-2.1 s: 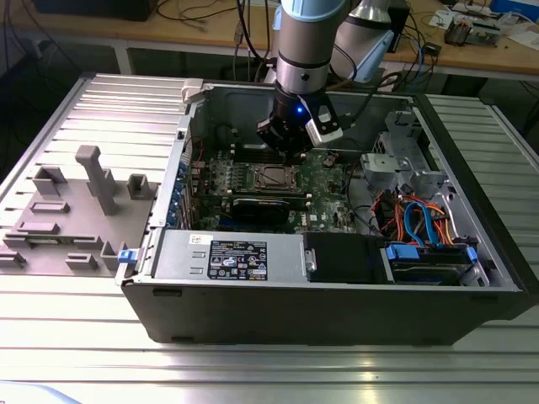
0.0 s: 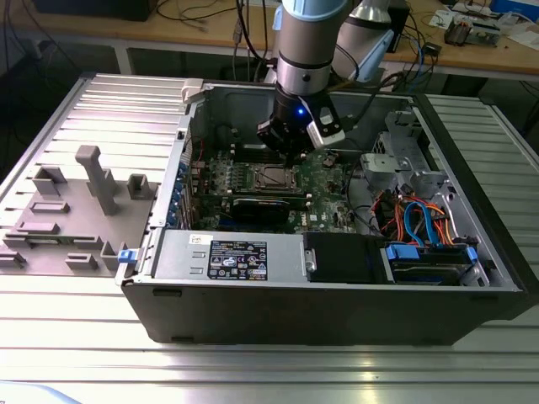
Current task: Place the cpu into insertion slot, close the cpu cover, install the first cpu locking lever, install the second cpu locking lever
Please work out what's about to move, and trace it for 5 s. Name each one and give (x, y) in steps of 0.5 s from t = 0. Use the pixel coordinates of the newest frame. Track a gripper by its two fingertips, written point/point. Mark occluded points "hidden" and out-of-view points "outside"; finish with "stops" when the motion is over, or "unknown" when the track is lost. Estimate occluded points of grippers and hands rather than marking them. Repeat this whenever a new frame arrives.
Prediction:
gripper: (289, 169)/(289, 169) (289, 170)/(289, 170) (290, 167)/(289, 167) (290, 169)/(290, 169) (289, 175)/(288, 175) (285, 179)/(285, 179) (277, 179)/(277, 179) (274, 179)/(274, 179) (269, 182)/(269, 182) (267, 186)/(266, 186) (262, 188)/(262, 188)

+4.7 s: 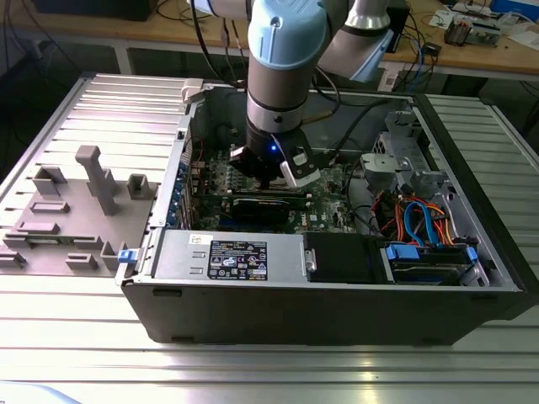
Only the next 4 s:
gripper: (265, 187)/(265, 187) (262, 188)/(261, 188) (261, 188)/(261, 188) (260, 190)/(260, 190) (259, 189)/(259, 189) (258, 190)/(258, 190) (256, 190)/(256, 190) stops

